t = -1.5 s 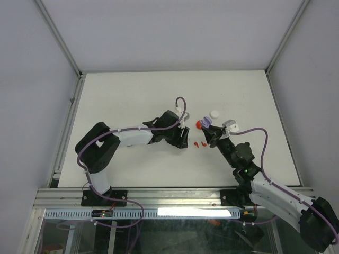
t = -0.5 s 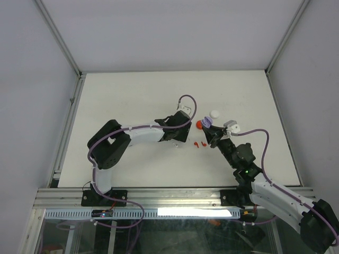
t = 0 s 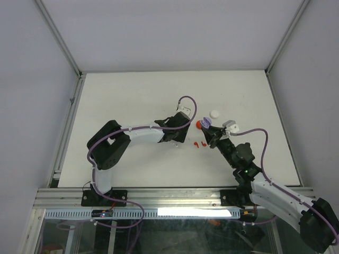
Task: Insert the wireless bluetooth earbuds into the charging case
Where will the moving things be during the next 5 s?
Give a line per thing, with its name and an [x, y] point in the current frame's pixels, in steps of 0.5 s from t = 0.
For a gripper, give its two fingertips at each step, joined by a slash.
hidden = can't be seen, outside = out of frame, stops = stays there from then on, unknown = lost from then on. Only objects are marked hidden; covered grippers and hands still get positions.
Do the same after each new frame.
purple charging case: [206, 123] [205, 123] [205, 123] [203, 123] [198, 123] [193, 122] [188, 122] [186, 121] stops
robot's left gripper: [176, 135]/[183, 138] [176, 137]/[182, 140] [176, 138]/[181, 140] [178, 137]/[180, 138] [174, 133]/[176, 134] [176, 119]/[178, 120] [183, 118]/[184, 119] [186, 121]/[187, 122] [185, 121]/[186, 122] [184, 122]/[185, 123] [182, 123]/[184, 125]
robot's right gripper: [203, 127]/[205, 125] [203, 126]/[206, 125] [203, 126]/[206, 125] [201, 127]/[204, 126] [197, 130]/[200, 129] [191, 127]/[193, 125] [185, 127]/[187, 125] [181, 126]/[183, 123] stops

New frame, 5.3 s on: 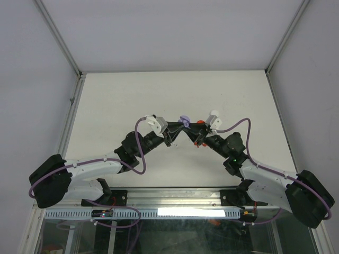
purple charging case: [184, 121] [183, 121] [180, 124] [176, 126] [174, 128] [184, 125] [217, 123] [230, 133] [234, 136] hidden hidden
robot's left gripper: [182, 122]/[184, 125] [176, 123]/[181, 129] [166, 114]/[175, 126] [174, 120]/[180, 130] [176, 123]/[179, 133] [158, 112]/[169, 120] [132, 114]/[151, 118] [124, 115]/[144, 117] stops
robot's right gripper: [182, 126]/[184, 124] [182, 125]/[184, 122] [179, 128]/[180, 126] [173, 131]/[175, 128] [172, 132]/[173, 129] [182, 126]/[184, 124] [215, 122]/[217, 123] [230, 134]/[232, 136] [230, 132]/[239, 141] [212, 128]/[226, 132] [193, 124]/[207, 123]

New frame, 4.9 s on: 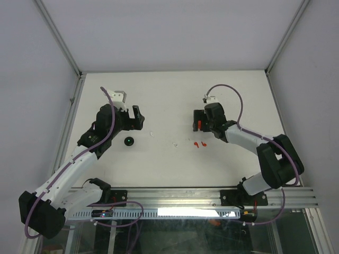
red charging case: [201, 124] hidden hidden hidden [166, 128] [167, 126] [168, 125] [166, 126] [167, 129] [168, 133] [168, 134]
robot's left gripper: [125, 116]/[143, 117] [125, 116]/[143, 117] [130, 119]/[148, 120] [144, 120]/[157, 119] [157, 123]/[166, 122] [161, 126]/[167, 125] [164, 125]/[167, 125] [163, 124]/[165, 125] [164, 127]/[166, 129] [166, 130]/[167, 133] [166, 132]/[167, 137]
robot's right gripper: [194, 125]/[208, 124] [195, 126]/[206, 125] [194, 127]/[202, 126] [178, 128]/[186, 125] [163, 131]/[170, 125] [162, 129]/[169, 123] [163, 128]/[170, 123] [171, 124]/[180, 118] [172, 131]/[176, 119] [169, 139]/[169, 130] [168, 139]/[168, 135]

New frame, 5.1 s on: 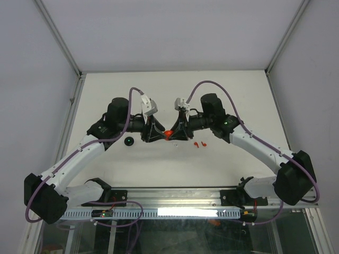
robot's left gripper: [165, 129]/[167, 136] [162, 129]/[165, 136] [165, 128]/[167, 132] [165, 131]/[166, 134] [166, 133]/[166, 136] [166, 132]/[167, 137] [166, 132]/[167, 136] [166, 135]/[167, 138] [167, 139]/[167, 142] [168, 141]/[169, 145] [168, 143]/[169, 146]
robot's right gripper: [168, 138]/[168, 134] [169, 135]/[169, 132] [167, 133]/[167, 130] [167, 136]/[167, 132] [169, 138]/[169, 134] [170, 137]/[169, 135] [167, 136]/[167, 133] [167, 140]/[166, 133] [168, 138]/[168, 131] [170, 137]/[170, 131] [171, 133]/[172, 127]

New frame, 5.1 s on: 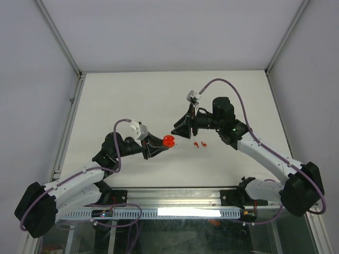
red charging case: [168, 141] [165, 140] [163, 138] [163, 137] [163, 138] [164, 137] [163, 134] stops
red earbud: [197, 144] [197, 144] [197, 144] [197, 144] [197, 144] hidden hidden hidden hidden hidden [160, 134]
robot's left gripper: [168, 143]/[169, 146] [164, 142]/[166, 146] [162, 138]/[164, 141] [162, 139]/[164, 141] [163, 140]/[165, 143] [163, 139]/[165, 142] [163, 136]/[165, 139] stops
robot's right gripper: [171, 132]/[174, 126] [186, 135]/[193, 132] [190, 141]/[197, 139] [193, 143]/[198, 141] [194, 144]/[197, 143] [194, 140]/[196, 139] [183, 126]/[185, 125] [174, 126]/[176, 125] [163, 131]/[164, 129] [159, 133]/[160, 131] [159, 134]/[160, 132]

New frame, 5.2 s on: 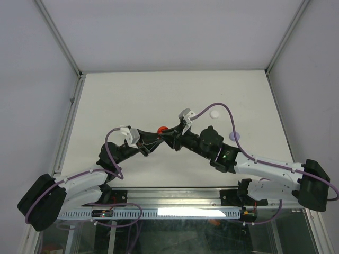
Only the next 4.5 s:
robot's right gripper: [159, 134]/[161, 132] [163, 132]/[165, 130] [164, 130]/[166, 129] [161, 133]/[163, 132] [161, 134]/[162, 133] [158, 135]/[165, 129] [171, 127]/[181, 121] [198, 134]/[208, 133] [198, 140]/[204, 139] [192, 145]/[198, 144]

